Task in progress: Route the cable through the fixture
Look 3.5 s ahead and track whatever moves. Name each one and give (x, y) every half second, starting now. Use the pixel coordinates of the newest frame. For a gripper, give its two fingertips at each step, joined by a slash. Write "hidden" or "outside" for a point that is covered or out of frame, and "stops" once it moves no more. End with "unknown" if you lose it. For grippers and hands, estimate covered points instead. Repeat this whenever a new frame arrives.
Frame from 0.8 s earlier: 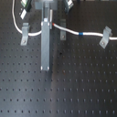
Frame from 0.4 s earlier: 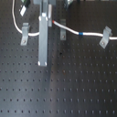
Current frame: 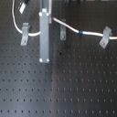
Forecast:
white cable with colored bands: (55, 20) (55, 19) (55, 19) (56, 20) (57, 21) stops
robot gripper: (50, 23)/(50, 20) (51, 23)/(51, 20) (51, 23)/(51, 21) (53, 26)/(52, 23) (53, 26)/(53, 24) stops

